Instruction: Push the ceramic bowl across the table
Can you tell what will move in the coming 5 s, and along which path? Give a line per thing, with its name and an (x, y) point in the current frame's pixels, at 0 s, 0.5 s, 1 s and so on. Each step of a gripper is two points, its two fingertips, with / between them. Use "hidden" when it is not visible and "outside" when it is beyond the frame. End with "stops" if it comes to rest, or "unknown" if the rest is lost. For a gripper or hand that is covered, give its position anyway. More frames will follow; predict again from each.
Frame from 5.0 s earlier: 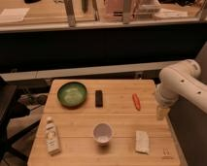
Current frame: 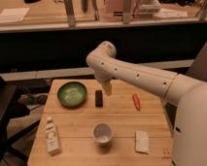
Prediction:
robot's right gripper: (110, 94)/(99, 77) (106, 93)/(95, 76) (105, 91)/(93, 76) (104, 90)/(93, 76) (101, 85)/(96, 79) (98, 83)/(97, 81) (97, 83)/(95, 81) (96, 83)/(94, 81) (95, 83)/(94, 82) (94, 84)/(93, 82) (94, 85)/(93, 83)

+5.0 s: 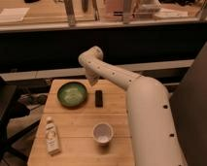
robot's right gripper: (94, 85)/(93, 83) (92, 88)/(91, 86) (91, 92)/(90, 90) (91, 93)/(90, 92) (90, 95)/(89, 93) (90, 96)/(88, 95) (89, 97)/(87, 96) (88, 98)/(86, 97) (87, 100)/(85, 99) (85, 102)/(83, 101) (84, 104)/(82, 103)

